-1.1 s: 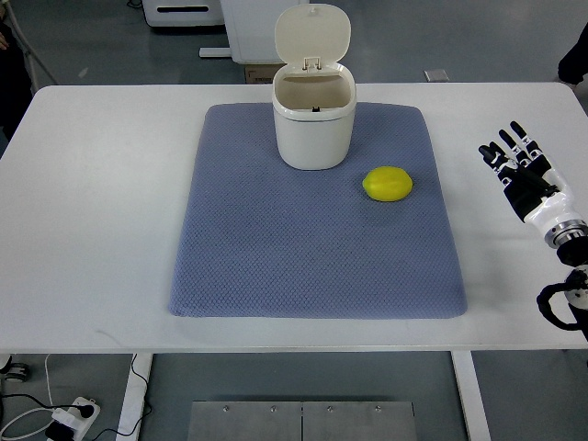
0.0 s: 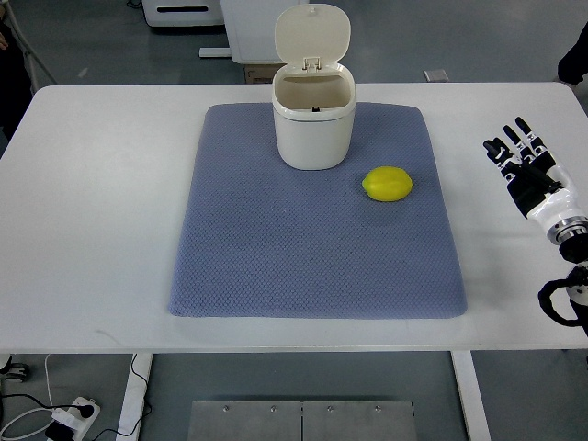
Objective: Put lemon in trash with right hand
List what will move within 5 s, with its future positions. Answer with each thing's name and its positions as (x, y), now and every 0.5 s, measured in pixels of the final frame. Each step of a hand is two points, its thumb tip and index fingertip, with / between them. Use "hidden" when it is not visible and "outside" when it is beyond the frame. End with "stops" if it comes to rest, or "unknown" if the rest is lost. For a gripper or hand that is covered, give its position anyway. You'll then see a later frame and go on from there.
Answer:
yellow lemon: (388, 184) (388, 184) (388, 184) (388, 184) (388, 184) (388, 184) (388, 184) (388, 184) (388, 184) (395, 165) (404, 144)
black and white robot hand: (488, 145)/(517, 118) (488, 136)/(518, 109) (482, 138)/(510, 110) (461, 152)/(485, 114) (433, 170)/(455, 118) (406, 188)/(425, 122) (390, 192)/(407, 120) (374, 196)/(384, 133) (373, 199)/(380, 139) (381, 178)/(386, 128) (390, 154)/(391, 116)

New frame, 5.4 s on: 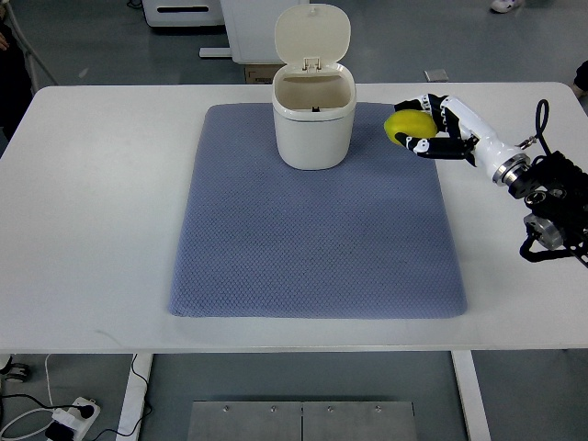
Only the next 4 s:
yellow lemon: (411, 128) (405, 71) (375, 54) (344, 63) (328, 67) hidden hidden hidden hidden
black and white robot hand: (396, 136)/(395, 107) (390, 80)/(387, 49) (358, 64)/(354, 33) (327, 74)/(322, 43) (311, 82)/(307, 44) (317, 100)/(318, 31) (341, 108)/(349, 30) (398, 105)/(419, 37) (438, 109)/(469, 55)

